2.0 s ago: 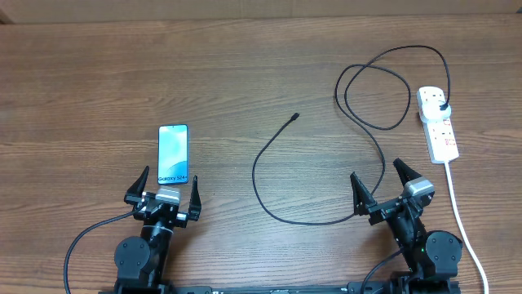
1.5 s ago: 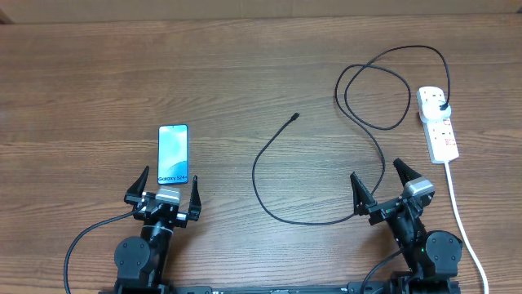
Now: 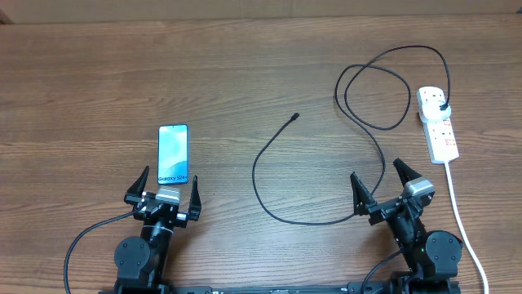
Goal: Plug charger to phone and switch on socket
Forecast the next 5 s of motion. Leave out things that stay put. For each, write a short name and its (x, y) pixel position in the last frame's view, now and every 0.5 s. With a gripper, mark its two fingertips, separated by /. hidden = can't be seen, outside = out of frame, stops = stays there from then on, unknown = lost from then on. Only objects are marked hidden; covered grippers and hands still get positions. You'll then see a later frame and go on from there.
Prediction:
robot's left gripper: (149, 168)/(194, 177) (149, 168)/(194, 177) (149, 168)/(194, 177) (149, 168)/(194, 177) (149, 168)/(194, 177) (149, 168)/(194, 177) (149, 168)/(194, 177) (148, 169)/(192, 176) (140, 171)/(187, 176) (144, 161)/(189, 166) (150, 142)/(195, 146)

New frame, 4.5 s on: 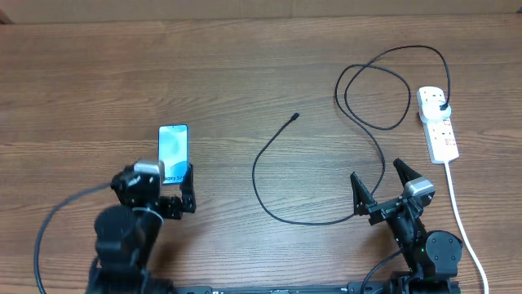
robot's left gripper: (144, 161)/(189, 166) (150, 142)/(195, 146) (159, 134)/(201, 136) (163, 129)/(203, 130) (156, 123)/(197, 124) (135, 144)/(172, 134) (144, 158)/(180, 148) (154, 157)/(189, 149) (157, 159)/(188, 152) (159, 159)/(190, 151) (163, 159)/(191, 152)

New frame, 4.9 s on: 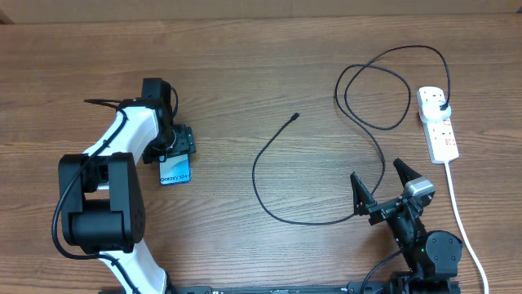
blue-screen Galaxy phone: (174, 155) (187, 155) (199, 156) (207, 156) (207, 150) (211, 132) (227, 124) (244, 117) (252, 110) (247, 102) (244, 100)
robot's left gripper: (161, 159)/(189, 152) (187, 157)/(216, 155) (190, 156)/(224, 154) (192, 155)/(222, 154) (193, 156)/(221, 156) (196, 123)/(225, 122) (229, 115)/(253, 101) (237, 118)/(259, 98) (247, 119)/(265, 94) (243, 114)/(254, 84) (238, 113)/(247, 82)

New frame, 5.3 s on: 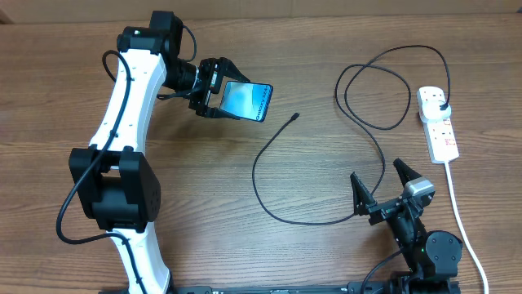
blue-screen Galaxy phone: (242, 100) (241, 101) (238, 103) (238, 104) (238, 105) (239, 106) (239, 107) (235, 110) (227, 115) (234, 117) (241, 120)
robot's left gripper: (239, 114)/(247, 83) (236, 115)/(244, 85) (233, 117)/(241, 86) (233, 117)/(241, 87) (233, 118)/(241, 88) (237, 119)/(246, 88) (241, 117)/(249, 85) (225, 125)/(236, 96) (217, 128)/(230, 101) (229, 131)/(242, 104) (238, 133)/(251, 106)
robot's right gripper: (355, 174)/(395, 161) (355, 174)/(395, 160) (355, 174)/(395, 161) (348, 180)/(381, 167) (344, 184)/(373, 171) (343, 183)/(371, 175) (346, 162)/(374, 165) (335, 135)/(356, 138) (296, 131)/(312, 138) (271, 128)/(286, 137) (264, 122)/(274, 129)

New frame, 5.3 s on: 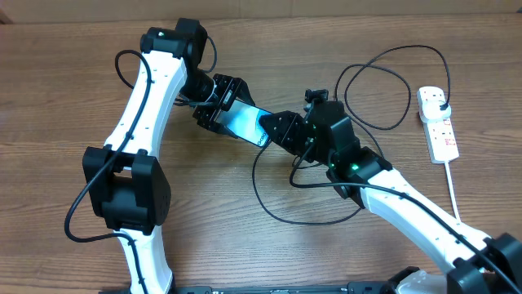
blue-screen Galaxy phone: (245, 121) (248, 122) (255, 121) (275, 111) (295, 74) (299, 52) (283, 55) (284, 55) (280, 53) (277, 53) (267, 58)
robot's left gripper: (238, 134)/(252, 106) (240, 134)/(254, 107) (239, 136)/(255, 105) (241, 126)/(260, 89) (261, 85)/(280, 51) (275, 64)/(287, 36) (278, 57)/(286, 36) (280, 52)/(283, 41) (280, 50)/(283, 43) (281, 47)/(281, 46) (276, 49)/(276, 48)
robot's right gripper: (263, 120)/(270, 125) (259, 125)/(263, 127) (260, 125)/(261, 125) (281, 118)/(281, 118) (309, 82)/(309, 82) (309, 63)/(309, 63) (292, 66)/(292, 66) (292, 64)/(292, 64) (288, 63)/(288, 63) (286, 63)/(286, 63) (285, 68)/(284, 86)

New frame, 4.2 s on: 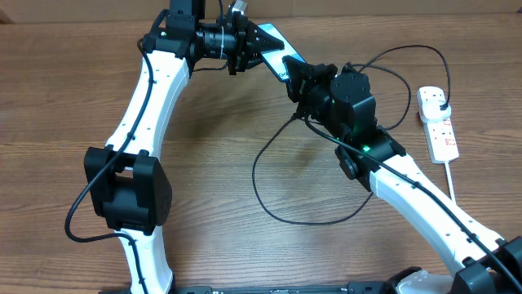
blue-screen Galaxy phone: (278, 52) (276, 53) (261, 62) (235, 62) (217, 61) stops
robot's left gripper: (281, 49)/(282, 44) (281, 47)/(281, 47) (256, 57)/(256, 57) (224, 60)/(224, 60) (222, 51)/(222, 51) stops
robot's right gripper: (286, 63)/(286, 63) (287, 59)/(285, 66) (301, 80)/(306, 102) (315, 112)/(328, 126) (309, 100)/(323, 110) (298, 99)/(309, 109) (287, 111)/(296, 120) (286, 115)/(293, 124) (283, 119)/(287, 124) (287, 124)/(287, 124) (295, 127)/(295, 127)

